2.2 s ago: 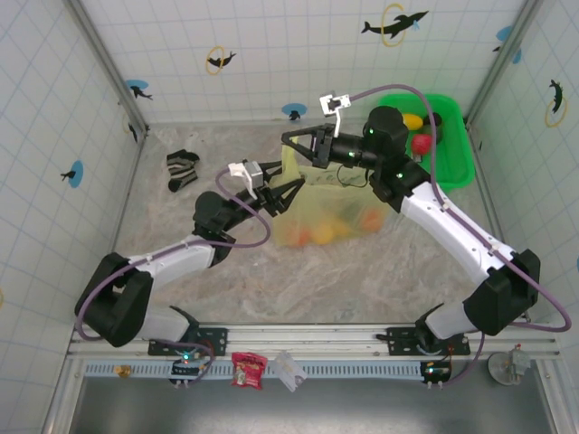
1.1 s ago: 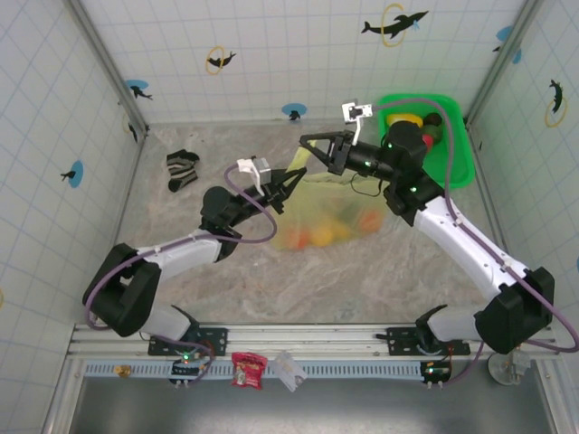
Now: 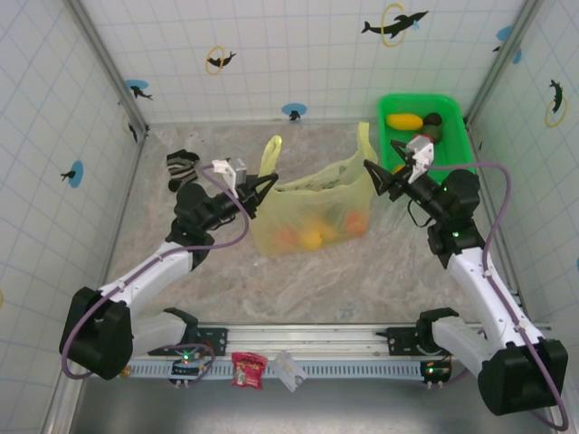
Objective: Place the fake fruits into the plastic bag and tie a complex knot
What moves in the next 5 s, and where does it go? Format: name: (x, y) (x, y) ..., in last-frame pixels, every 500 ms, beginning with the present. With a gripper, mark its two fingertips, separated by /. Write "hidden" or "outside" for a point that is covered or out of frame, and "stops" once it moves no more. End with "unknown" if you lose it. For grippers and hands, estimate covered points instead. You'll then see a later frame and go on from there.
yellow plastic bag with fruit: (316, 208) (316, 209) (313, 212) (311, 203) (308, 210) (309, 217) stops
robot's left gripper: (277, 176)/(277, 176) (279, 179)/(279, 179) (286, 180)/(286, 180) (287, 170)/(287, 170) (303, 170)/(303, 170) (309, 188)/(309, 188) (308, 187)/(311, 192) (310, 187)/(314, 196) (312, 191)/(312, 191) (304, 188)/(304, 188) (308, 190)/(308, 190)
robot's right gripper: (366, 160)/(390, 143) (357, 163)/(369, 140) (340, 163)/(343, 151) (335, 142)/(335, 142) (318, 170)/(319, 170) (317, 184)/(317, 184) (313, 191)/(313, 190) (312, 190)/(312, 190) (311, 190)/(311, 190) (331, 178)/(343, 157) (313, 152)/(319, 145)

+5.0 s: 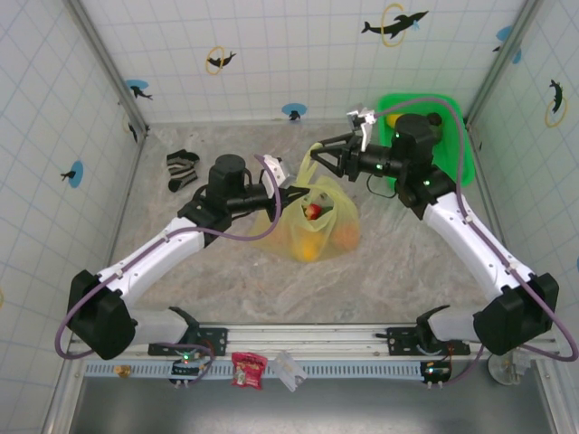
robot's right gripper: (313, 152)/(319, 145) (319, 168)/(319, 168) (318, 211)/(319, 211) (316, 199)/(317, 198) (318, 197)/(318, 197) (317, 199)/(317, 199) (312, 203)/(312, 203) (308, 210)/(317, 201) (321, 202)/(328, 185) (309, 195)/(312, 176) (315, 201)/(316, 183)

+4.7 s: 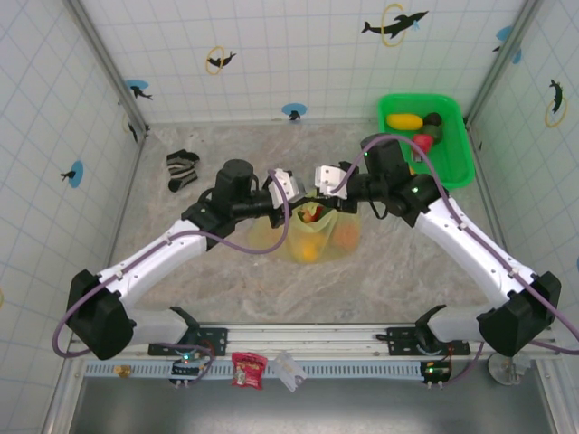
robot's left gripper: (311, 198)/(311, 198) (311, 199)/(311, 199) (312, 201)/(312, 201) (308, 192)/(312, 208) (279, 159)/(289, 172) (296, 188)/(304, 199) (304, 196)/(309, 209) (303, 198)/(310, 213) (306, 195)/(313, 212) (312, 202)/(317, 219) (312, 200)/(315, 210)
robot's right gripper: (311, 200)/(312, 181) (314, 203)/(314, 184) (310, 204)/(310, 192) (311, 201)/(311, 201) (312, 196)/(312, 195) (310, 198)/(310, 198) (309, 198)/(309, 197) (309, 199)/(309, 199) stops

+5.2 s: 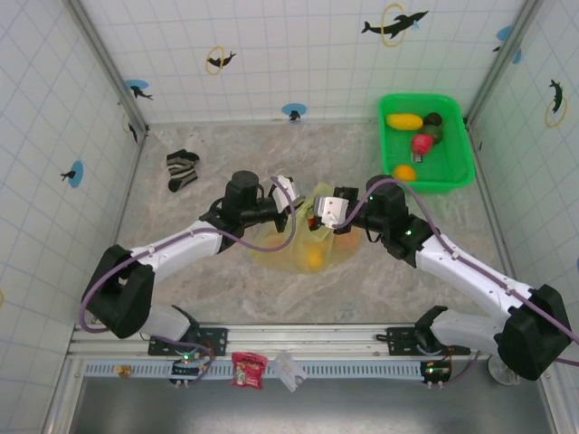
yellow plastic bag with fruit: (308, 233) (307, 232) (307, 231) (307, 231) (307, 231) (306, 230) (306, 230) (306, 228) (309, 228) (316, 218) (321, 222)
robot's left gripper: (313, 204)/(314, 205) (312, 202)/(312, 202) (310, 203)/(310, 203) (310, 205)/(310, 205) (311, 206)/(311, 206) (311, 206)/(311, 207) (305, 198)/(305, 198) (289, 185)/(289, 185) (273, 181)/(273, 181) (262, 172)/(262, 172) (250, 184)/(250, 184)
robot's right gripper: (309, 202)/(309, 202) (315, 218)/(320, 203) (300, 246)/(305, 228) (300, 234)/(306, 215) (295, 226)/(301, 206) (295, 208)/(296, 205) (308, 196)/(308, 195) (337, 194)/(337, 194) (359, 198)/(360, 197) (376, 182)/(376, 182) (389, 197)/(389, 197)

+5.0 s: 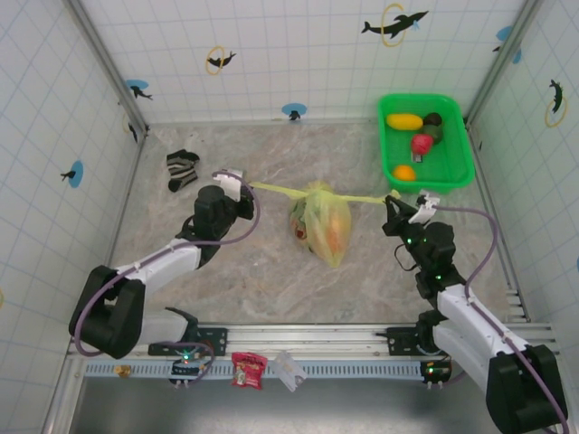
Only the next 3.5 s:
robot's left gripper: (250, 184)/(250, 184) (257, 195)/(261, 196) (235, 181)/(265, 190) (189, 194)/(223, 195) (163, 245)/(193, 235) (172, 229)/(201, 223) stops
robot's right gripper: (389, 196)/(389, 196) (385, 200)/(389, 201) (378, 174)/(407, 173) (394, 192)/(430, 191) (409, 240)/(441, 245) (400, 224)/(430, 227) stops

